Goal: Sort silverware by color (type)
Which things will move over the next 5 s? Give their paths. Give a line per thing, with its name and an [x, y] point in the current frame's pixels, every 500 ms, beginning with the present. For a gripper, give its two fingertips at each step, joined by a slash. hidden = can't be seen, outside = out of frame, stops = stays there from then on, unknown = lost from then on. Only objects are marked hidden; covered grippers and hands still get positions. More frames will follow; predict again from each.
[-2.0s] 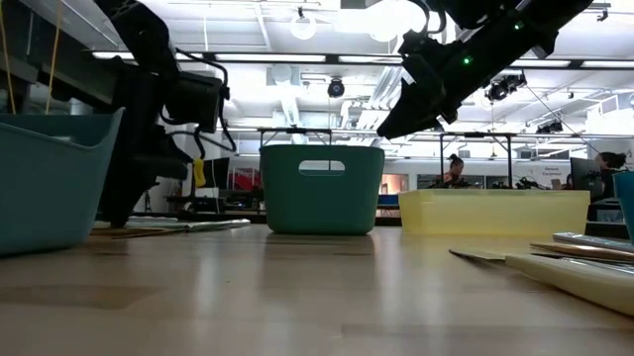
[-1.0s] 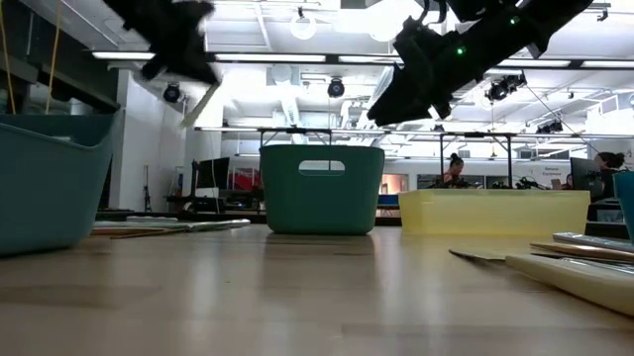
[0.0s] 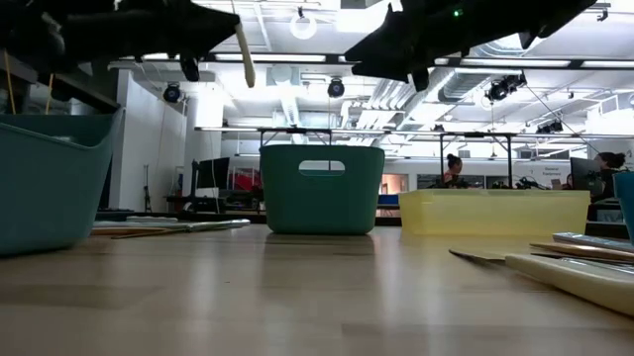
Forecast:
cream-handled knife: [241, 42] [301, 71] [317, 158] [317, 163] hidden hidden hidden hidden hidden hidden hidden
robot's left gripper: [241, 21]/[241, 18] [307, 56]/[309, 55] [318, 147]/[321, 145] [316, 157]/[322, 152] [301, 79]/[306, 69] [229, 7]/outside outside stops
robot's right gripper: [346, 57]/[352, 69] outside/[345, 11] outside outside outside outside outside outside/[360, 2] outside [442, 81]/[458, 95] [533, 155]/[559, 168]

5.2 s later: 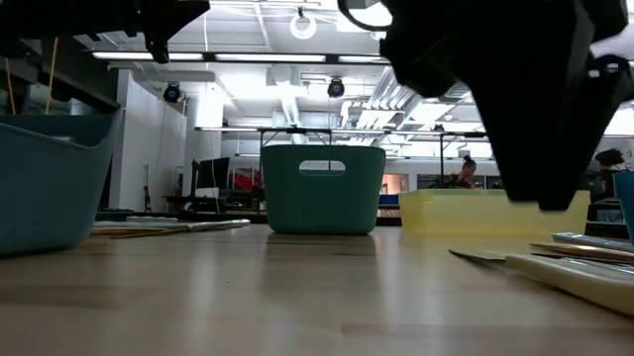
cream-handled knife: [563, 276] [546, 279] [529, 281] [527, 277] [526, 269] [506, 256] [485, 242] [418, 186] [350, 129] [296, 82] [295, 74]
robot's right gripper: [523, 210]/[551, 217] [496, 258]/[527, 260] [473, 255]/[507, 257] [470, 294]/[506, 290] [485, 294]/[491, 293] [476, 294]/[483, 292] [388, 230]/[394, 230] [386, 151]/[389, 153] [387, 157]/[390, 160] [276, 29]/[278, 33] [283, 32]/[285, 35]

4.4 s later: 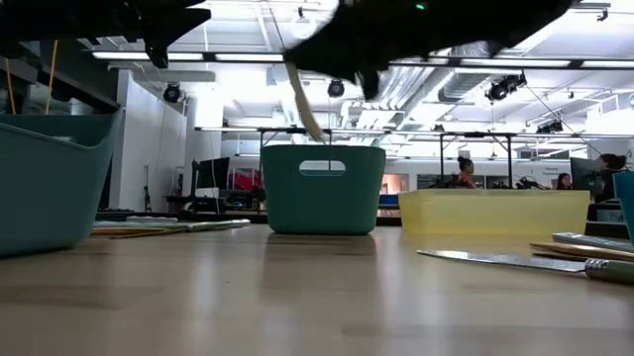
cream-handled knife: [296, 84] [295, 76] [294, 68] [303, 96] [322, 161] hidden hidden hidden hidden hidden hidden
robot's left gripper: [210, 12]/outside [210, 11]/outside [210, 13]/outside [210, 13]/outside [210, 13]/outside [210, 13]/outside [210, 13]/outside [210, 13]/[206, 0] [211, 22]/[207, 9] [211, 24]/[208, 14] [211, 24]/[208, 14]
robot's right gripper: [283, 52]/[285, 56] [283, 37]/[285, 40] [284, 28]/[286, 31] [304, 93]/[306, 94] [321, 170]/[323, 171] [328, 192]/[331, 192] [326, 192]/[333, 192] [349, 157]/[355, 156] [358, 81]/[361, 87] [358, 30]/[359, 37] [358, 31]/[359, 39]

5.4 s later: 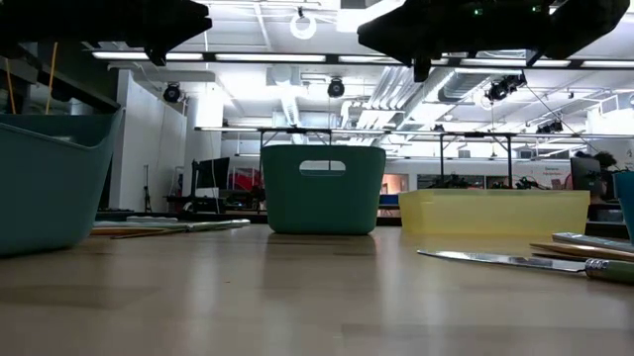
cream-handled knife: hidden hidden hidden hidden hidden hidden hidden [606, 260] [547, 255] [520, 253] [520, 253]
green-handled knife: [560, 265] [560, 265] [560, 265] [560, 265] [560, 265] [561, 265] [563, 266] [578, 267] [540, 269] [527, 268] [527, 268]
gold knife: [592, 252] [592, 252] [592, 252] [592, 252] [592, 252] [593, 252] [593, 253] [553, 250] [462, 249] [430, 252] [430, 252]
grey-handled knife: [597, 242] [597, 242] [597, 242] [597, 242] [597, 242] [597, 242] [597, 241] [540, 239] [462, 237] [441, 238] [441, 238]
robot's right gripper: [358, 30]/[359, 38] [348, 6]/[348, 15] outside/[628, 71] outside outside outside outside outside [509, 256]/[509, 256] [557, 200]/[557, 200] [543, 149]/[539, 149]

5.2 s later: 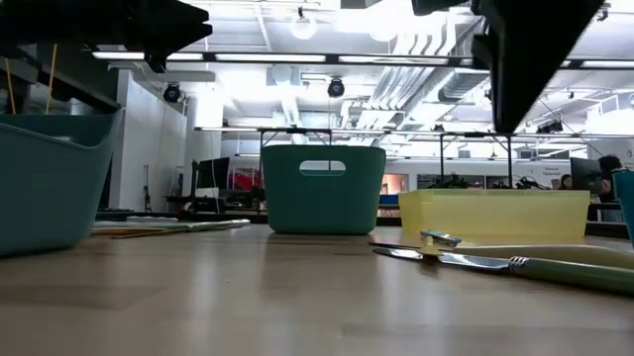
cream-handled knife: [520, 253] [520, 253] [517, 253] [509, 252] [510, 250] [511, 248] [498, 201] [420, 86] [462, 101] [447, 65] [404, 54]
gold knife: [430, 252] [430, 252] [431, 252] [435, 253] [440, 253] [442, 253] [426, 237] [378, 243] [363, 244] stops
grey-handled knife: [441, 238] [441, 238] [441, 238] [441, 237] [440, 236] [440, 235] [475, 242] [482, 245] stops
robot's right gripper: [509, 127]/[505, 134] [516, 192]/[529, 203] [510, 253]/[523, 252] [540, 260]/[549, 253] [552, 257]/[554, 254] [554, 257]/[555, 254] [569, 213]/[566, 213] [468, 73]/[465, 84] [530, 105]/[524, 110] [493, 79]/[492, 85] [376, 37]/[377, 40]

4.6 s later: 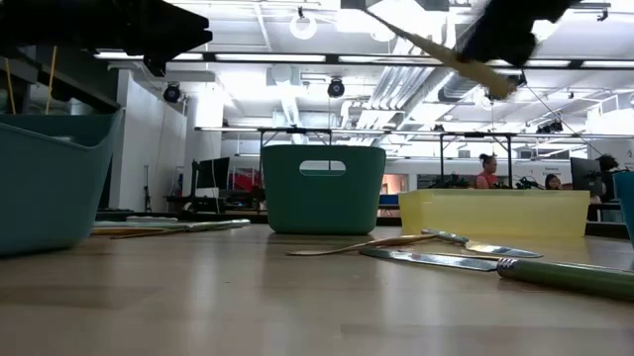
cream-handled knife: [439, 53] [395, 55] [362, 58] [352, 61] hidden hidden hidden hidden hidden hidden hidden
robot's left gripper: [212, 35]/[209, 24] [211, 29]/[209, 19] [211, 29]/[209, 22] [210, 10]/[208, 6] [208, 3]/outside [209, 4]/[207, 0] [209, 4]/[207, 0] [211, 21]/[209, 17] [211, 25]/[209, 20] [211, 39]/[212, 35] [186, 105]/[193, 102]
robot's right gripper: [453, 62]/[453, 68] [372, 42]/[374, 44] [364, 58]/[366, 61] [332, 99]/[336, 101] [340, 173]/[345, 173] [345, 184]/[352, 185] [345, 171]/[353, 172] [366, 139]/[371, 141] [350, 57]/[352, 66] [350, 67]/[352, 75] [351, 69]/[352, 76]

